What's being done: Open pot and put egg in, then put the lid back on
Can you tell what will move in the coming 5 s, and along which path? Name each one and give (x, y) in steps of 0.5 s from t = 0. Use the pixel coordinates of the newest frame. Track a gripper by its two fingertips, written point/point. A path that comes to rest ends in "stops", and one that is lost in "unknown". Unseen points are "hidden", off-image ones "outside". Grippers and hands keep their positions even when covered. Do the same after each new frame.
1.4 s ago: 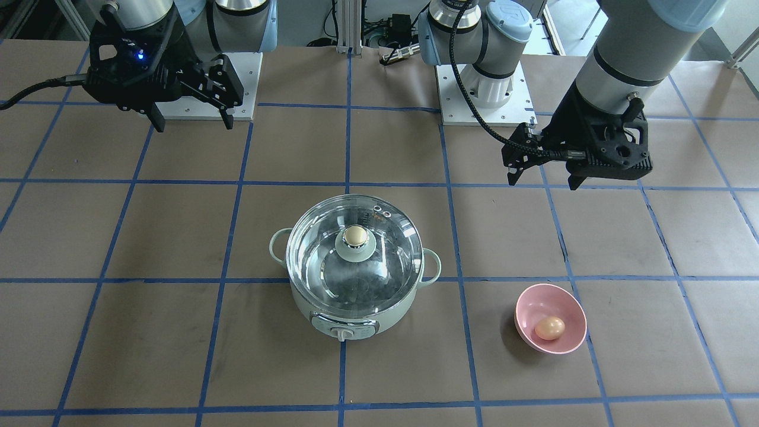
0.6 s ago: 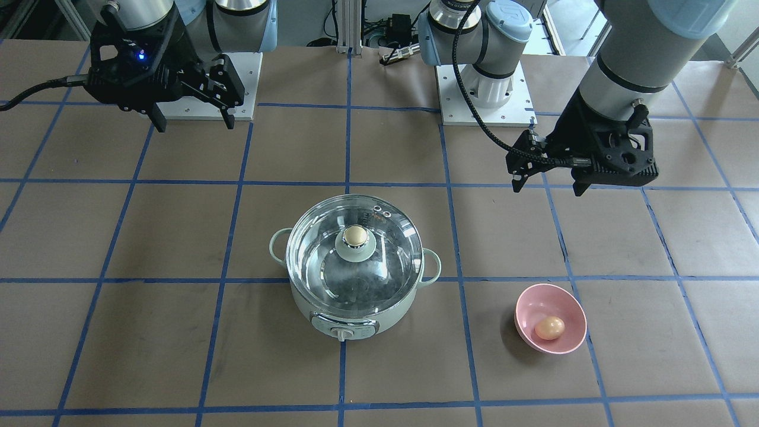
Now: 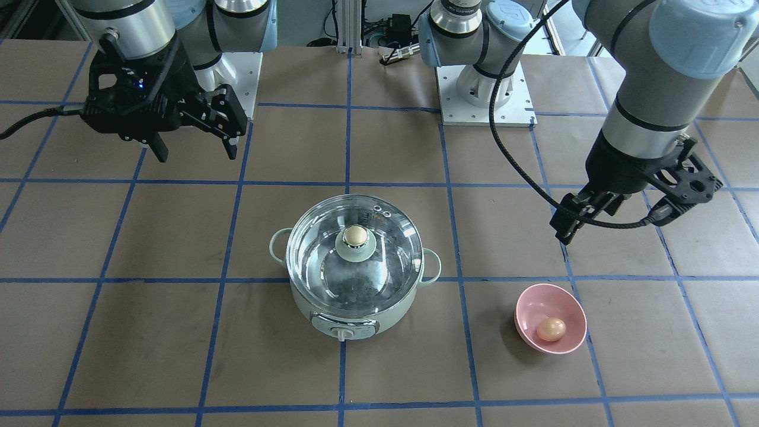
glass pot lid: (355, 251) (355, 251) (355, 251) (355, 251) (355, 251) (355, 251) (301, 226) (233, 193) (181, 168) stops
robot's left gripper: (606, 214)/(565, 241) (609, 217)/(601, 263) (584, 232)/(597, 279) (574, 257)/(592, 304) (569, 283)/(587, 328) (559, 292)/(574, 331) (557, 300)/(573, 339) (553, 302)/(567, 340) (551, 301)/(565, 339) stops
robot's right gripper: (233, 167)/(170, 168) (325, 220)/(268, 215) (373, 241)/(321, 233) (374, 252)/(325, 245) (372, 250)/(334, 244) (366, 248)/(339, 244) (330, 220)/(301, 215) (211, 165)/(178, 159) (188, 153)/(155, 149) stops

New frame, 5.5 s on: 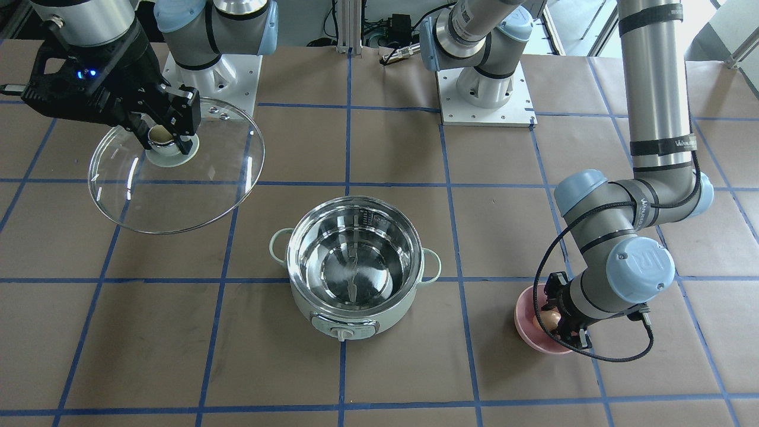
brown egg: (551, 319) (554, 320) (556, 321) (515, 302) (458, 276) (401, 250) (369, 249) (358, 256) (355, 261) (354, 265) (354, 270)
robot's left gripper: (546, 308)/(556, 336) (548, 312)/(555, 333) (555, 313)/(563, 335) (565, 299)/(575, 322) (496, 265)/(500, 289) (407, 238)/(404, 259) (372, 242)/(366, 262) (362, 249)/(356, 269) (362, 253)/(356, 273) (362, 253)/(356, 273) (365, 246)/(355, 274)

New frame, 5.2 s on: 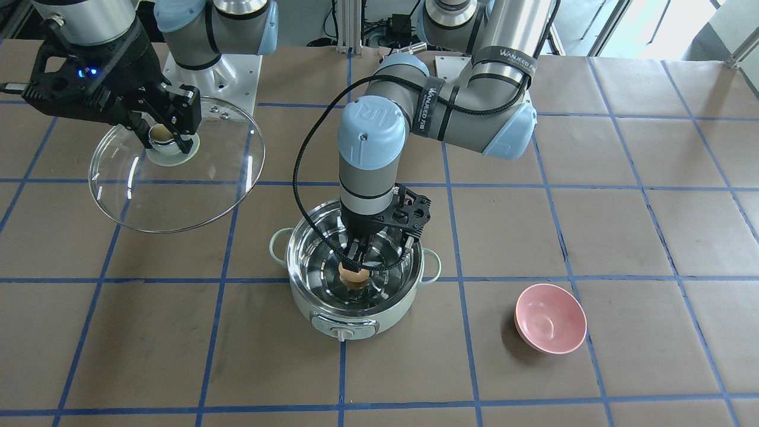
glass pot lid: (177, 165) (241, 193) (306, 221) (344, 238) (354, 246) stops
robot's left gripper: (366, 242)/(356, 270) (416, 232)/(399, 259) (505, 227)/(474, 252) (532, 223)/(475, 231) (526, 197)/(468, 198) (532, 185)/(473, 180) (552, 187)/(495, 186) (551, 188)/(494, 186) stops
robot's right gripper: (186, 150)/(153, 145) (197, 159)/(164, 154) (304, 208)/(274, 202) (368, 237)/(340, 233) (369, 242)/(342, 238) (369, 245)/(342, 240) (369, 246)/(342, 242) (369, 247)/(342, 243) (368, 247)/(342, 243) (373, 246)/(337, 242) (381, 243)/(330, 238)

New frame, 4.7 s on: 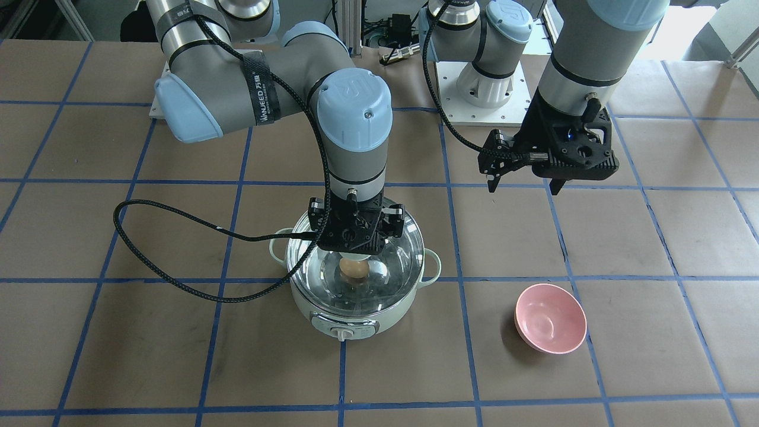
robot's right gripper: (379, 245)/(331, 240) (380, 240)/(328, 235) (332, 211)/(276, 203) (235, 173)/(177, 165) (215, 162)/(158, 155) stops

